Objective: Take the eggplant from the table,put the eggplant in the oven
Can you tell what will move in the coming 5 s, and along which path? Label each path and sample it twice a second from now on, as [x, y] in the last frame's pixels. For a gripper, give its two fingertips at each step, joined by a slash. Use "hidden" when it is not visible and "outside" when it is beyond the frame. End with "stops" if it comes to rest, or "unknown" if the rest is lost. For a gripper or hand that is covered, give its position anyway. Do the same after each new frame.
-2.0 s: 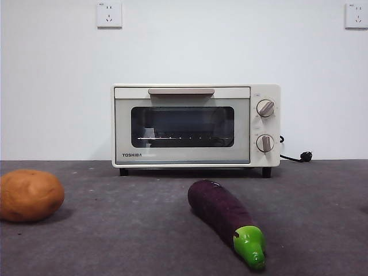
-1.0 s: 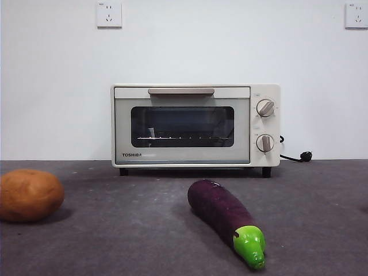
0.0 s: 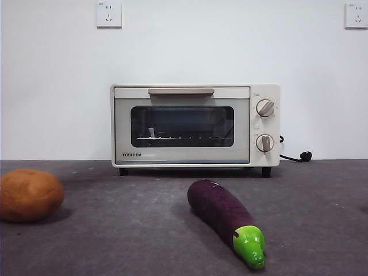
left gripper: outside outside outside outside outside [135, 19]/[136, 16] [146, 56]/[148, 53] [166, 77]/[168, 74] [170, 88]/[172, 86] [174, 88]/[176, 87] [197, 92]/[199, 89]

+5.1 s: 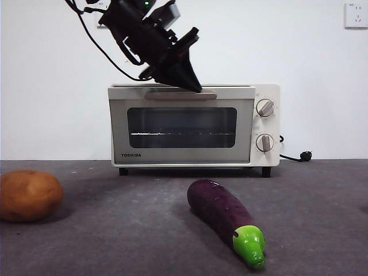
oven door with glass window: [182, 125] [182, 129] [181, 145] [181, 166] [181, 170] stops
left gripper: [200, 93]/[202, 90] [216, 105]/[219, 102] [222, 105]/[225, 102] [219, 94]/[222, 90] [209, 71]/[212, 68] outside outside outside outside outside outside
right gripper: outside outside outside outside outside outside outside outside outside [217, 30]/[274, 59] [199, 139]/[268, 157]

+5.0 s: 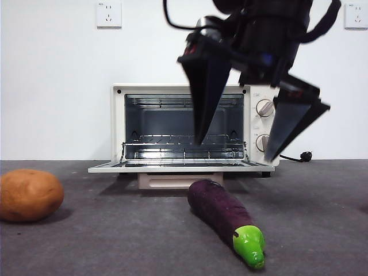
purple eggplant: [225, 220] [225, 220] [224, 221] [204, 197] [196, 150] [200, 101] [179, 102] [190, 115] [208, 123] [206, 132] [206, 132]
right gripper: [198, 144]/[267, 162] [186, 214]/[270, 224] [210, 229]/[262, 231] [205, 212]/[238, 208] [196, 161]/[224, 162] [197, 105]/[219, 114] [172, 103]/[187, 114] [180, 117]/[190, 128] [199, 126]/[209, 135] [193, 120]/[220, 139] [195, 119]/[224, 136]

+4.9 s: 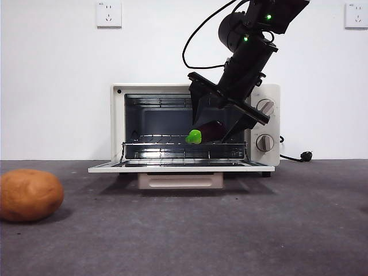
left gripper: outside outside outside outside outside outside outside outside [53, 93]/[55, 89] [74, 155]/[77, 152] [89, 181]/[91, 178]
right gripper: [193, 125]/[221, 142] [209, 76]/[244, 93] outside outside outside outside outside outside outside outside outside

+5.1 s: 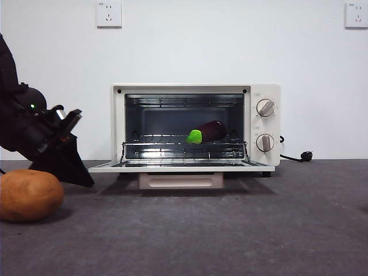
purple eggplant: [207, 132] [208, 131] [208, 126] [207, 124] [206, 125] [204, 128] stops
oven door with glass window: [181, 170] [182, 166] [183, 149] [183, 137] [182, 130] [182, 125] stops
left gripper: [91, 187]/[94, 183] [101, 182]/[105, 178] [111, 164]/[114, 160] [117, 145]/[119, 142] [124, 124]/[126, 120] [132, 100]/[134, 97] [132, 70]/[133, 67] [116, 1]/[117, 0] outside outside outside

